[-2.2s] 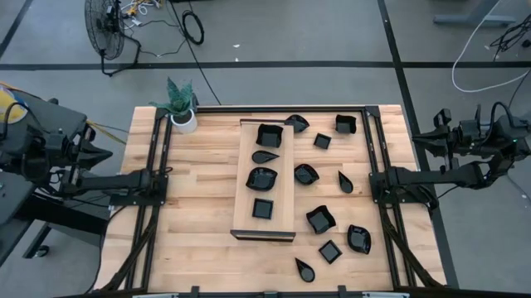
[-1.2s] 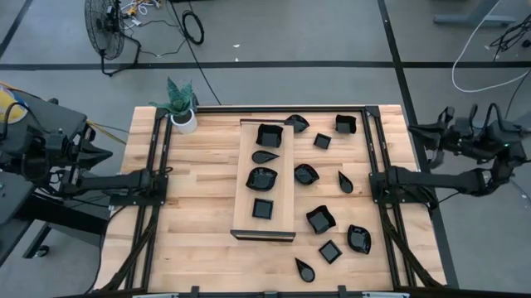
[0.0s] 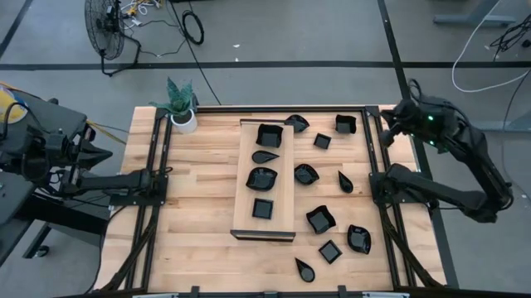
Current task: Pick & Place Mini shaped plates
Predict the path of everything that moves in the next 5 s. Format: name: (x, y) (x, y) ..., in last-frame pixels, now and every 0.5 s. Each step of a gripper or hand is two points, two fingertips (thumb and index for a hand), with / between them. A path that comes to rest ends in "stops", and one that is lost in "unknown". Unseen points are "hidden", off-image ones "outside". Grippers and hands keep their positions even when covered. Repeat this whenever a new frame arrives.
robot's right gripper: (379, 114)/(380, 112) (365, 115)/(366, 113) (354, 119)/(355, 117) (349, 132)/(350, 129) (347, 138)/(348, 129) (345, 139)/(346, 128) (341, 138)/(342, 128) (341, 139)/(342, 129) (340, 138)/(341, 128) (341, 134)/(341, 128) (341, 130)/(341, 128)

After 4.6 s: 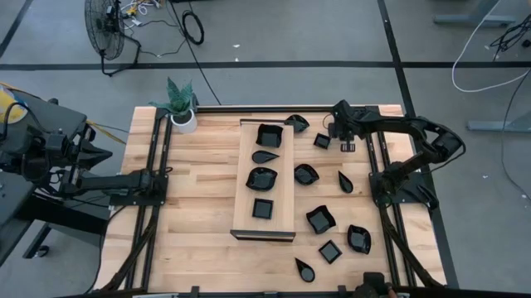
black wavy square bowl: hidden hidden hidden (338, 120) (325, 102) (308, 92) (287, 99) (273, 115) (269, 129) stops
robot's right gripper: (341, 133)/(341, 128) (341, 129)/(341, 128) (340, 128)/(340, 127) (340, 125)/(340, 125) (330, 106)/(330, 106) (313, 102)/(313, 102) (295, 111)/(295, 111) (280, 126)/(280, 126) (280, 140)/(280, 140) (280, 142)/(280, 142) (280, 138)/(280, 138)

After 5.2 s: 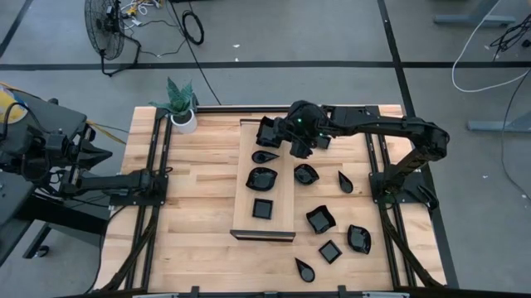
robot's right gripper: (280, 137)/(280, 137) (281, 137)/(280, 137) (280, 138)/(280, 137) (280, 138)/(280, 137) (280, 138)/(280, 138) (281, 140)/(281, 140) (281, 137)/(280, 137) (283, 137)/(278, 135) (288, 125)/(283, 121) (301, 102)/(301, 94) (309, 102)/(315, 98)

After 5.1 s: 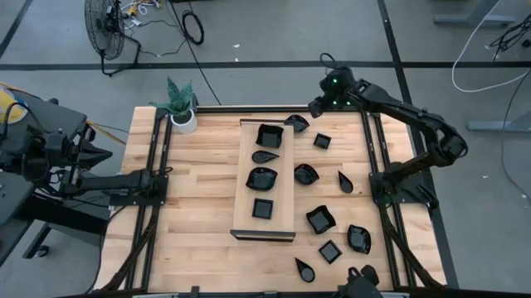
human hand: outside outside (358, 296)/(395, 287) (342, 296)/(382, 282) (337, 296)/(379, 281) (337, 296)/(379, 280) (336, 296)/(379, 280) stops
robot's right gripper: (311, 104)/(317, 101) (310, 109)/(315, 107) (308, 118)/(312, 115) (304, 119)/(308, 116) (305, 117)/(310, 114) (302, 120)/(306, 117) (300, 120)/(306, 116) (300, 121)/(306, 117) stops

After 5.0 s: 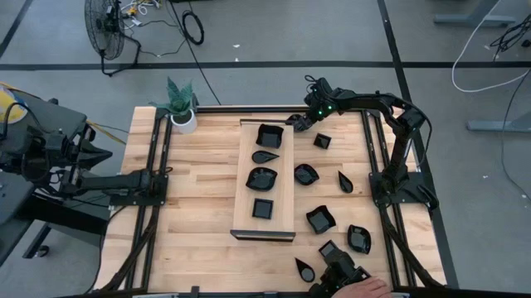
black leaf-shaped dish: (297, 123) (302, 111) (306, 99) (294, 122) (280, 145) (262, 166) (262, 175) stops
robot's right gripper: (304, 120)/(304, 119) (305, 112)/(305, 112) (316, 97)/(316, 97) (307, 108)/(307, 108) (286, 137)/(286, 137) (266, 156)/(266, 156) (268, 164)/(268, 164) (270, 166)/(270, 166) (268, 166)/(269, 164) (276, 156)/(279, 151) (302, 157)/(305, 153)

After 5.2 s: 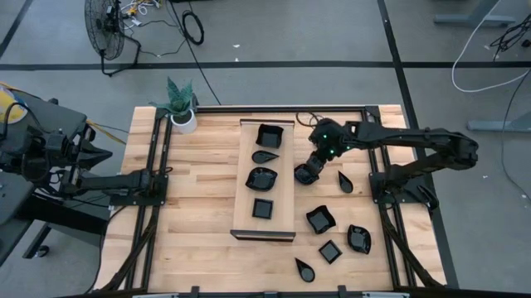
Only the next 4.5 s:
black leaf-shaped dish: (306, 174) (306, 174) (306, 174) (306, 174) (306, 174) (306, 174) (305, 171) (310, 163) (303, 159) (292, 155)
robot's right gripper: (307, 162)/(310, 158) (312, 170)/(315, 167) (306, 172)/(312, 167) (307, 173)/(312, 170) (309, 172)/(310, 171) (309, 172)/(309, 172) (308, 168)/(308, 168) (319, 161)/(319, 161) (320, 143)/(320, 142) (303, 144)/(304, 144)

